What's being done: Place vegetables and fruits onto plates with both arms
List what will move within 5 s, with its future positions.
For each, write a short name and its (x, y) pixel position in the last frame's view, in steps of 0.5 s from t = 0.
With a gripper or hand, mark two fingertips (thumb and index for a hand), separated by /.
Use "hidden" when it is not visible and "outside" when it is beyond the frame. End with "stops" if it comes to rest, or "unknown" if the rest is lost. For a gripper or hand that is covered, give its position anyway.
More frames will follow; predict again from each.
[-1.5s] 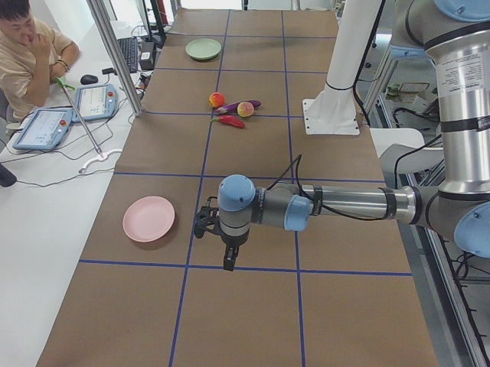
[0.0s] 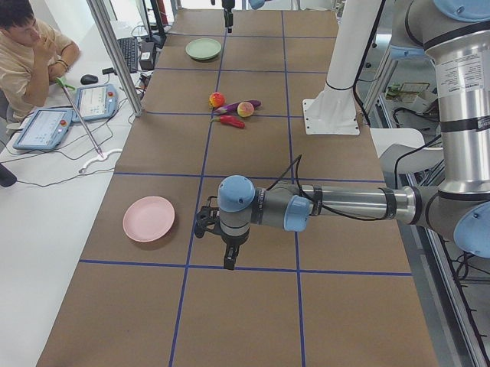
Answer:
red-yellow apple: (217, 100) (217, 100) (217, 100) (217, 100) (216, 100) (216, 99) (215, 99) (204, 88) (199, 68) (196, 53) (198, 51)
robot's right gripper: (230, 36)/(227, 30) (226, 63)/(223, 56) (219, 86)/(217, 77) (216, 97)/(214, 87) (217, 103)/(216, 92) (219, 105)/(217, 94) (219, 106)/(217, 96) (207, 95)/(206, 85) (198, 71)/(195, 63) (200, 57)/(196, 50) (202, 50)/(198, 44)

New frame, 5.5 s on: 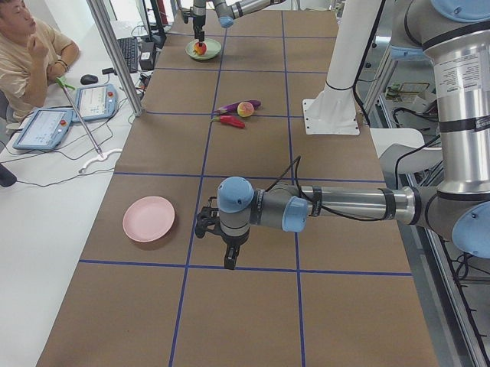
yellow-pink peach: (245, 109) (245, 109) (245, 109) (245, 109) (245, 109) (245, 109) (245, 109) (230, 93) (214, 77) (208, 62) (207, 52)
human hand on the left: (29, 43)/(33, 35) (28, 51)/(33, 44) (35, 79)/(42, 79) (39, 98)/(46, 103) (36, 100)/(43, 105) (36, 100)/(43, 104) (36, 100)/(43, 104) stops
robot's right gripper: (201, 48)/(197, 41) (201, 56)/(199, 49) (216, 81)/(215, 72) (235, 102)/(234, 90) (244, 112)/(242, 99) (245, 115)/(243, 102) (246, 116)/(244, 104) (241, 110)/(239, 99) (218, 84)/(216, 75) (204, 57)/(200, 51) (204, 44)/(199, 39)

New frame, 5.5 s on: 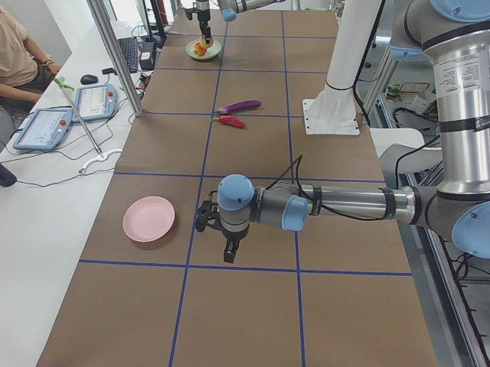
robot's left gripper: (231, 257)/(239, 231) (232, 255)/(239, 229) (232, 255)/(239, 229) (232, 255)/(239, 229) (222, 247)/(232, 222) (201, 227)/(215, 205) (200, 198)/(207, 176) (213, 159)/(220, 141) (223, 136)/(228, 121) (225, 126)/(229, 112) (230, 125)/(233, 114)
robot's right gripper: (208, 45)/(205, 41) (210, 48)/(208, 43) (214, 50)/(212, 44) (213, 48)/(211, 41) (209, 33)/(208, 27) (212, 17)/(212, 12) (227, 10)/(227, 5) (238, 6)/outside stops

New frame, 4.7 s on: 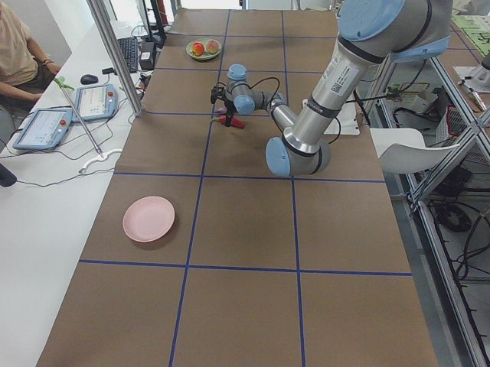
red chili pepper: (230, 121) (225, 120) (221, 119) (198, 138) (174, 166) (168, 190) (162, 214) stops
robot's left gripper: (227, 126)/(231, 113) (231, 124)/(233, 117) (225, 122)/(227, 118) (201, 132)/(203, 128) (166, 177)/(171, 173) (150, 221)/(155, 216) (142, 213)/(155, 197) (163, 171)/(170, 154) (200, 132)/(202, 118) (227, 108)/(224, 97) (243, 107)/(241, 97)

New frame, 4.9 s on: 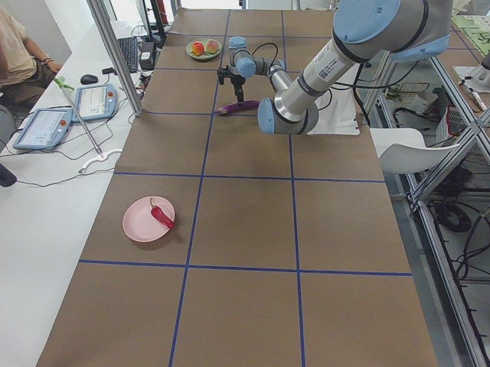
purple eggplant: (238, 106) (236, 106) (234, 105) (202, 123) (170, 142) (140, 184) (133, 211) (133, 221) (137, 220) stops
human hand on the left: outside outside outside outside (18, 35)/(21, 25) (16, 24)/(17, 15) (17, 24)/(19, 15) (13, 23)/(16, 14) (6, 20)/(9, 11) stops
robot's left gripper: (240, 107)/(237, 97) (246, 109)/(244, 100) (242, 107)/(242, 103) (218, 111)/(219, 106) (177, 149)/(182, 145) (140, 194)/(147, 190) (131, 224)/(140, 220) (129, 229)/(148, 220) (137, 227)/(155, 211) (168, 235)/(181, 213) (213, 257)/(220, 231)

